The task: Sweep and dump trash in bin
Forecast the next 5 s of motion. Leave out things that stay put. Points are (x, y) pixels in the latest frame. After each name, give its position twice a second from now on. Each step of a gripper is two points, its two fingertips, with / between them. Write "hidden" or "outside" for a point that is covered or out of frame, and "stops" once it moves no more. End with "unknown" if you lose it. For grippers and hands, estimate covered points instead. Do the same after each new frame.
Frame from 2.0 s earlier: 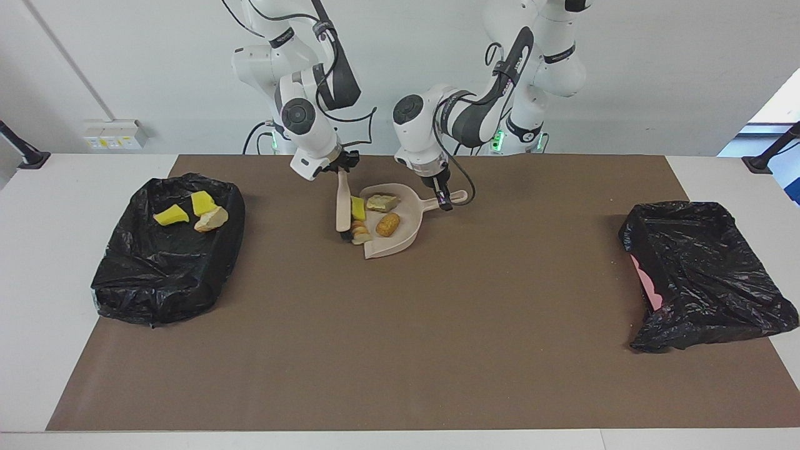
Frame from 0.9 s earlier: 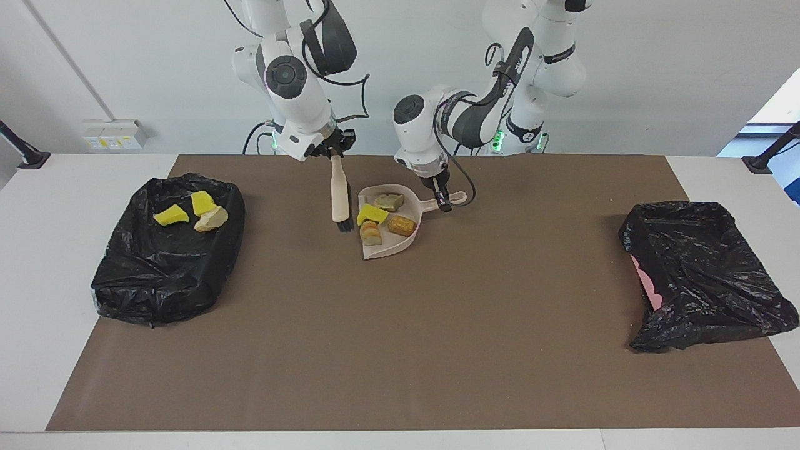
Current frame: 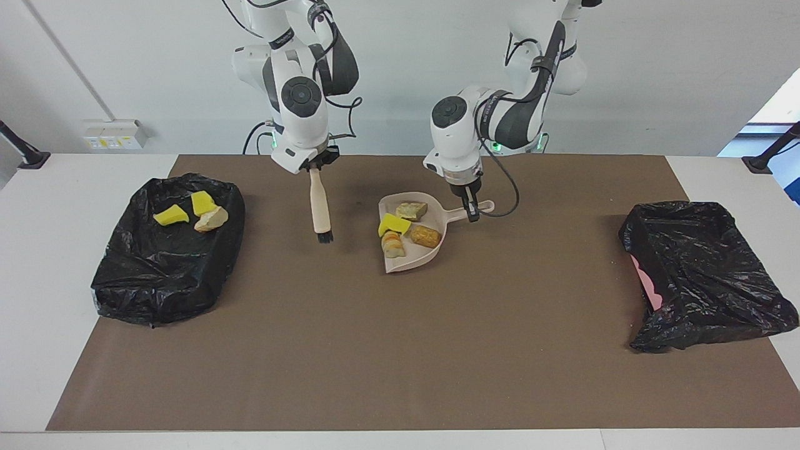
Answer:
beige hand brush: (320, 204) (343, 195) (377, 188) (398, 184) stops
beige dustpan: (418, 230) (470, 231) (582, 229) (681, 226) (738, 222) (754, 220) (758, 210) (761, 203) (751, 206) (705, 224) (628, 257)
yellow sponge piece: (394, 225) (444, 225) (557, 225) (657, 223) (713, 219) (720, 219) (704, 219) (699, 221) (705, 224) hidden (705, 224)
small striped croissant: (392, 245) (444, 246) (565, 246) (669, 244) (724, 240) (730, 240) (705, 244) (691, 246) (690, 246) hidden (690, 246)
golden brown bread roll: (424, 235) (478, 237) (596, 232) (701, 227) (760, 224) (760, 228) (731, 244) (715, 254) (715, 254) hidden (715, 254)
pale bread chunk: (410, 210) (459, 210) (563, 206) (657, 201) (713, 198) (724, 197) (724, 192) (699, 207) (665, 231) hidden (665, 231)
robot's left gripper: (471, 212)/(473, 221) (531, 212)/(535, 222) (644, 196)/(655, 205) (744, 183)/(757, 191) outside outside outside outside outside (776, 181)/(788, 191) (672, 206)/(685, 214)
robot's right gripper: (309, 169)/(318, 168) (339, 161)/(349, 161) (385, 155)/(394, 155) (390, 158)/(399, 158) (391, 162)/(399, 162) (382, 169)/(410, 169) (359, 193)/(392, 196) (347, 198)/(382, 201) (308, 199)/(346, 203) (232, 181)/(274, 184) (170, 151)/(216, 154)

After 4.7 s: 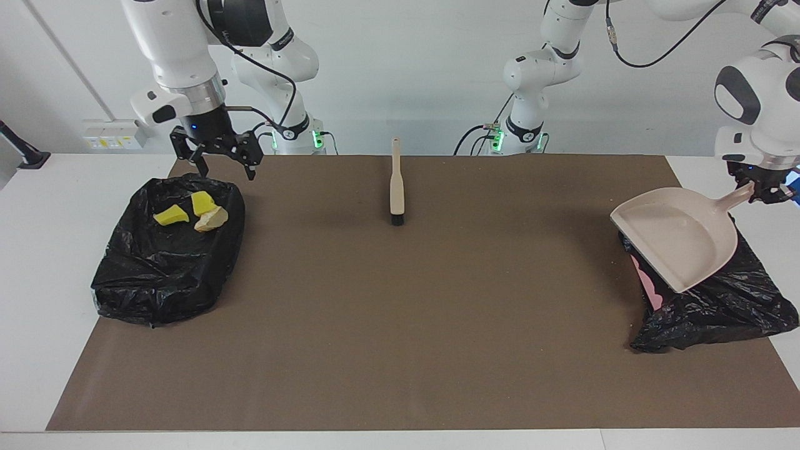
beige dustpan: (680, 234) (602, 269) (526, 290) (459, 296) (425, 311) (406, 308) stops
robot's left gripper: (742, 190)/(753, 199) (637, 214)/(649, 220) (529, 231)/(542, 234) (450, 237)/(462, 238) (415, 257)/(427, 256) (400, 252)/(412, 252) (398, 252)/(411, 252) (388, 246)/(421, 247) (437, 200)/(477, 200) (517, 172)/(560, 175) (602, 148)/(649, 154)
robot's right gripper: (207, 174)/(250, 177) (157, 148)/(204, 151) (159, 151)/(205, 153) (159, 151)/(205, 154) (160, 151)/(206, 154) (160, 151)/(207, 154) (161, 151)/(207, 154) (162, 139)/(208, 142) stops

